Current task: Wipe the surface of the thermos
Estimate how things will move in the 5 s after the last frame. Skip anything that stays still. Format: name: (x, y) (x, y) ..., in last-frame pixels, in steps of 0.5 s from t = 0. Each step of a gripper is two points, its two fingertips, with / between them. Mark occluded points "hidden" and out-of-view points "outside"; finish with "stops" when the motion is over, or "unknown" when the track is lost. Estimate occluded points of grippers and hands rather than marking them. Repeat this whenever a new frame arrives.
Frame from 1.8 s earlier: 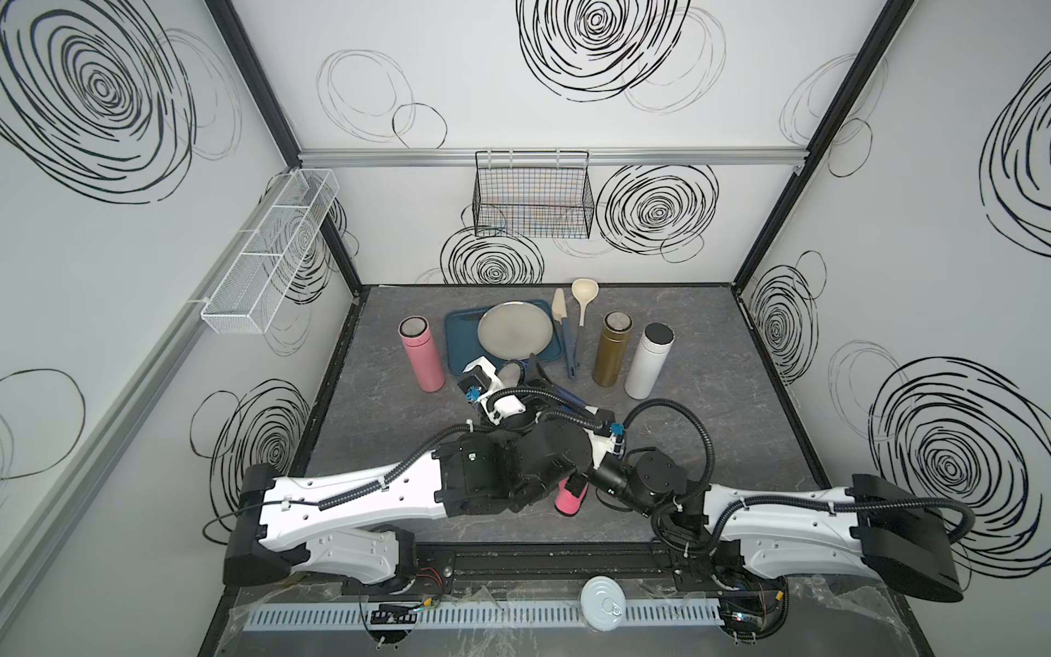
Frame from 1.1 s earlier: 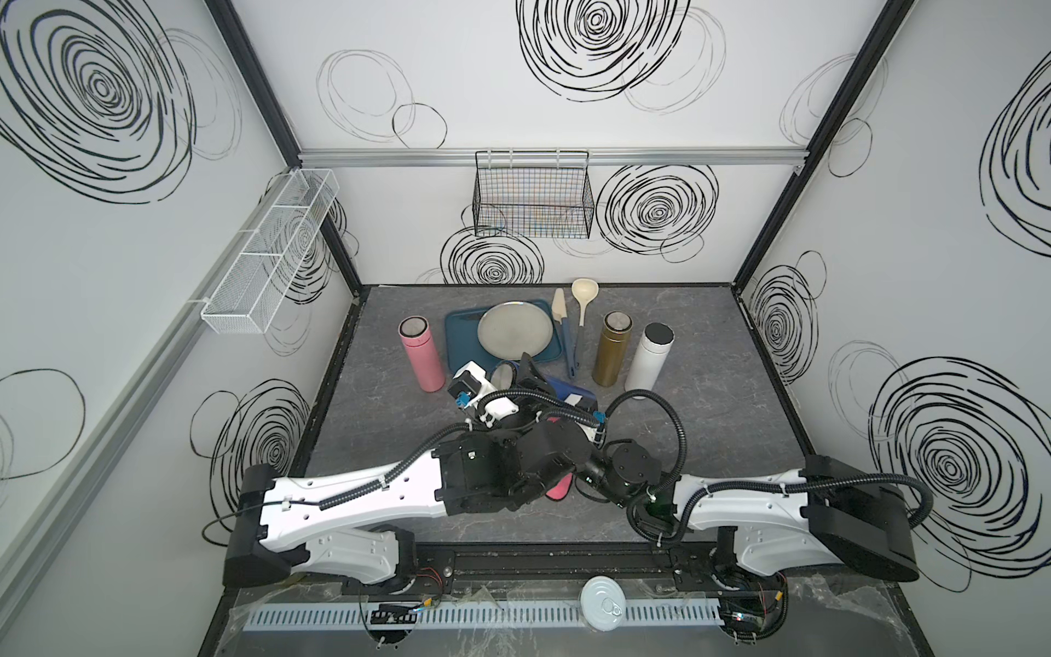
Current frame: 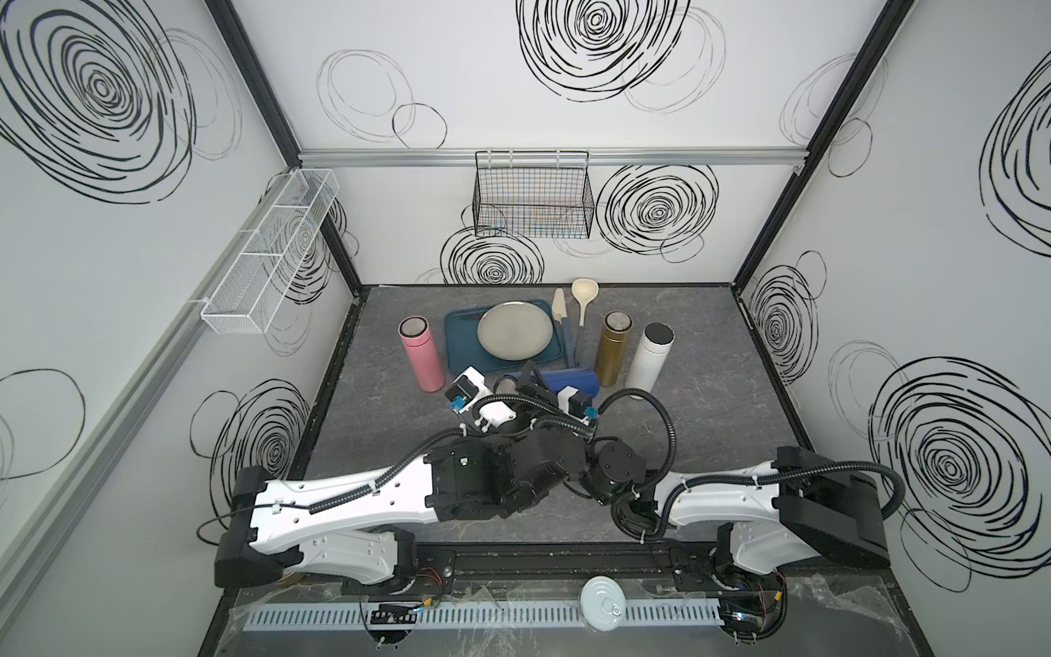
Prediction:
blue thermos: (549, 386) (539, 378) (544, 393) (552, 409) (558, 425) (551, 430) (548, 434) (555, 438) hidden hidden hidden
pink cloth: hidden (560, 439) (586, 412) (588, 409) (588, 411) (586, 411) (579, 430) (574, 414) (571, 413) (569, 420) (568, 427)
robot's left gripper: (505, 384)/(531, 365) (499, 376)/(527, 357) (518, 371)/(551, 366) (542, 381)/(573, 396) (551, 395)/(577, 419) (543, 398)/(568, 427) (540, 401)/(565, 433) (567, 417)/(586, 452) (568, 416)/(586, 449) (550, 406)/(572, 435) (553, 409)/(573, 441)
robot's right gripper: (524, 404)/(526, 403) (537, 402)/(539, 401) (577, 400)/(578, 399) (581, 393)/(583, 392) (567, 393)/(568, 393) (569, 393)/(570, 393) (570, 398)/(571, 398) (570, 417)/(571, 415) (559, 433)/(560, 431) (543, 441)/(545, 439) (546, 452)/(547, 450)

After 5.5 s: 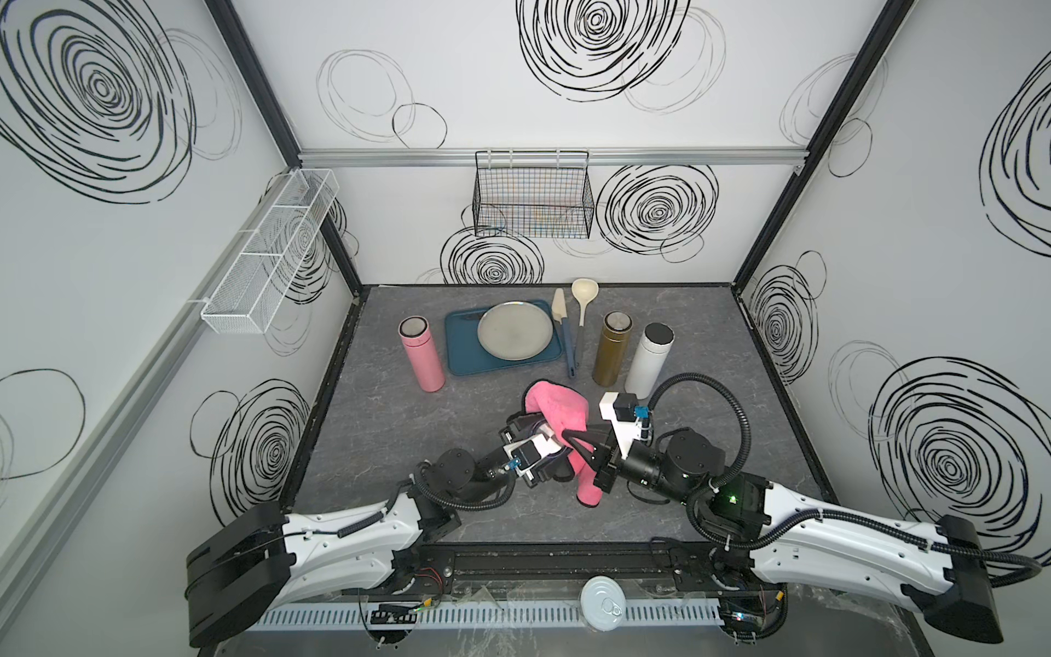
blue thermos: hidden hidden hidden hidden (539, 432) (529, 420) stops
pink cloth: (567, 434) (565, 429) (558, 425) (562, 427) (619, 442) (594, 458) (575, 455) (575, 464) (578, 472) (581, 487) (581, 484)
robot's left gripper: (556, 412)/(575, 445) (558, 418)/(576, 451) (560, 422)/(576, 456) (559, 423)/(576, 457) (541, 400)/(566, 431) (502, 381)/(528, 399) (495, 378)/(516, 392) (478, 373)/(498, 379) (486, 375)/(502, 383) stops
robot's right gripper: (561, 433)/(562, 432) (548, 425)/(549, 424) (539, 434)/(540, 432) (535, 447)/(536, 445) (622, 407)/(624, 407) (578, 437)/(579, 437) (565, 433)/(566, 432) (569, 441)/(570, 440) (572, 438)/(573, 437) (586, 449)/(587, 448) (577, 458)/(578, 456)

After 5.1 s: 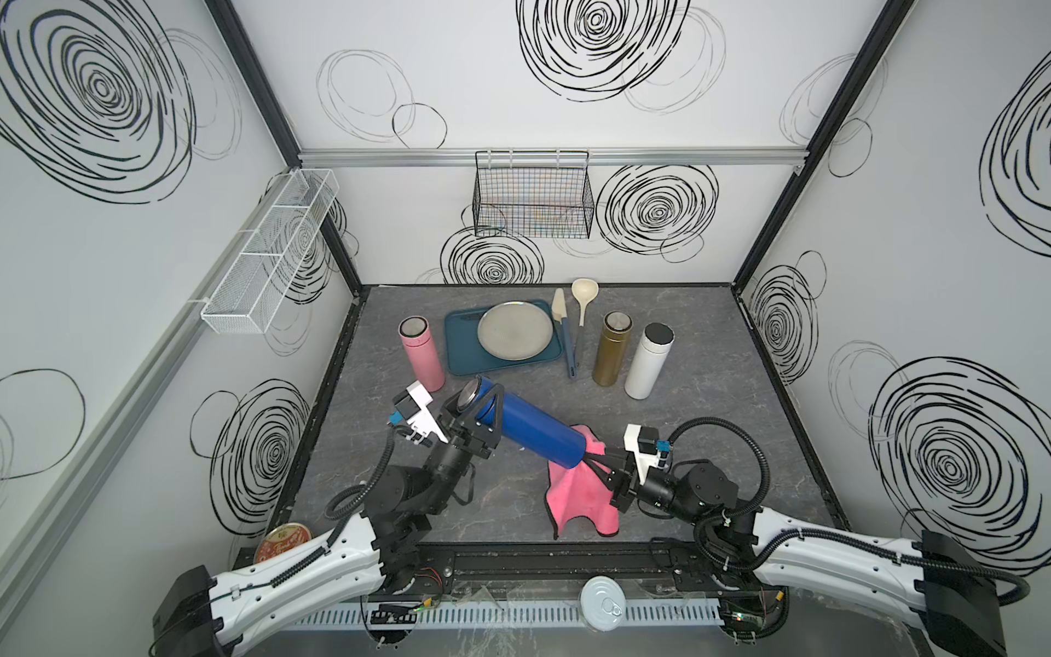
blue thermos: (527, 424) (526, 423) (522, 421) (518, 420) (514, 419) (513, 419) (499, 411) (480, 400) (457, 390) (465, 379) (468, 375)
pink cloth: (581, 483) (579, 451) (575, 456) (571, 468) (570, 471) (571, 470) (602, 452) (635, 436) (647, 446) (652, 455) (651, 474)
robot's left gripper: (488, 377)/(501, 386) (485, 376)/(498, 384) (482, 375)/(495, 384) (480, 374)/(492, 383) (476, 373)/(489, 382) (475, 372)/(488, 381) (476, 372)/(491, 381) (446, 364)/(477, 362) (425, 357)/(456, 352) (442, 346)/(471, 344) (444, 343)/(473, 340)
robot's right gripper: (581, 452)/(582, 450) (568, 457)/(569, 455) (566, 460)/(567, 458) (570, 453)/(570, 451) (565, 455)/(565, 454) (569, 451)/(570, 449) (586, 440)/(586, 438) (635, 407)/(637, 407) (662, 408)/(664, 408) (648, 421)/(650, 422) (625, 440)/(655, 445)

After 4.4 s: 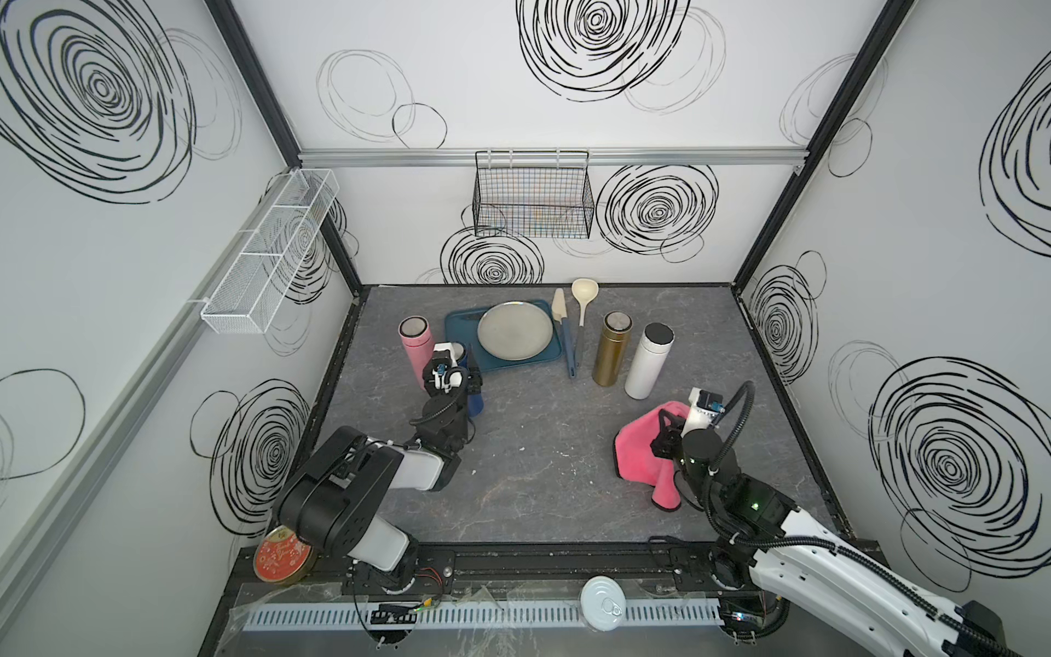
pink cloth: (652, 452) (651, 470) (653, 477) (658, 466) (664, 450) (690, 435) (715, 430) stops
robot's left gripper: (440, 348)/(470, 345) (444, 343)/(473, 340) (442, 340)/(478, 337) (428, 329)/(473, 324) (477, 328)/(526, 342) (570, 355)/(612, 378) (589, 332)/(629, 351) (600, 329)/(639, 345) (600, 322)/(640, 333) (601, 320)/(636, 329) (607, 318)/(633, 325)
robot's right gripper: (660, 413)/(662, 413) (629, 439)/(651, 443) (621, 446)/(662, 453) (623, 449)/(659, 455) (639, 449)/(642, 450) (696, 417)/(699, 419) (728, 412)/(730, 414) (720, 416)/(722, 418) stops

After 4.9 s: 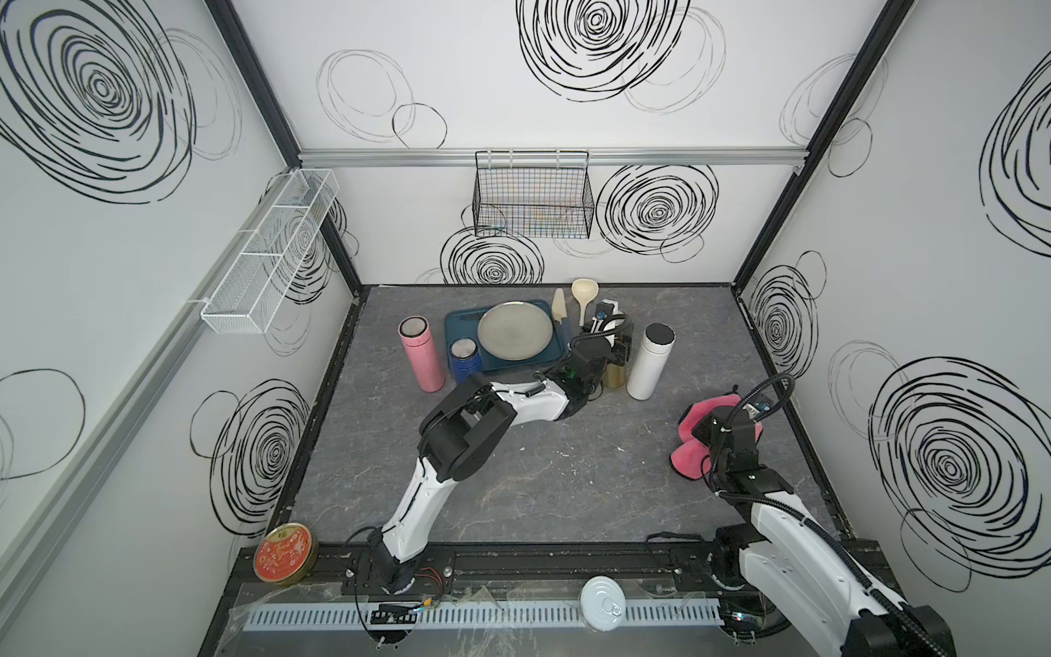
gold thermos: (613, 351) (601, 361) (582, 377) (564, 396) (566, 400) (568, 406) (569, 414) (570, 419) (571, 424) (565, 406) (565, 402)
pink cloth: (714, 435) (707, 419) (667, 414) (606, 424) (596, 425) (598, 420) (599, 427) (597, 435) (594, 443) (576, 452) (586, 443)
robot's left gripper: (607, 318)/(632, 325) (596, 328)/(622, 338) (572, 354)/(600, 375) (560, 364)/(586, 385) (567, 369)/(591, 393) (569, 371)/(592, 397) (571, 371)/(593, 399) (576, 384)/(596, 418) (574, 387)/(595, 421) (563, 371)/(589, 399) (566, 369)/(590, 398)
robot's right gripper: (717, 415)/(719, 417) (716, 412)/(719, 414) (670, 388)/(673, 389) (589, 411)/(592, 409) (589, 435)/(591, 433) (593, 431)/(595, 429) (590, 415)/(592, 413) (584, 421)/(586, 419) (579, 437)/(581, 435) (558, 448)/(559, 446) (572, 433)/(574, 431)

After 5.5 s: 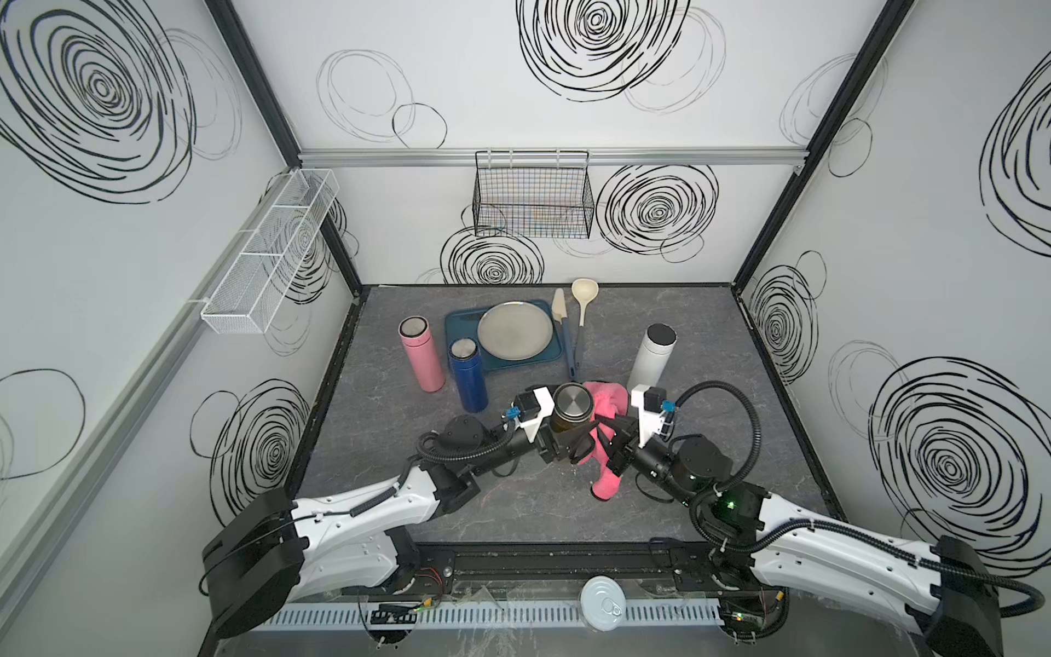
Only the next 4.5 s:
gold thermos: (573, 419) (578, 432) (585, 443) (587, 448) (586, 448) (588, 451) (588, 452) (586, 459) (586, 471) (585, 480)
pink cloth: (604, 434) (603, 450) (596, 449) (592, 445) (593, 440) (591, 446) (593, 432) (597, 444) (601, 457) (593, 443)
robot's left gripper: (579, 386)/(597, 420) (591, 403)/(603, 442) (598, 415)/(608, 456) (599, 420)/(608, 462) (601, 423)/(609, 465) (601, 426)/(608, 469) (601, 425)/(609, 468) (599, 431)/(606, 474) (604, 446)/(605, 489) (604, 459)/(603, 501)
robot's right gripper: (588, 416)/(589, 414) (582, 431)/(584, 429) (582, 409)/(584, 408) (585, 411)/(586, 409) (577, 426)/(579, 424) (574, 427)/(576, 426) (583, 418)/(584, 417) (588, 425)/(589, 423) (587, 442)/(588, 440) (579, 433)/(580, 431)

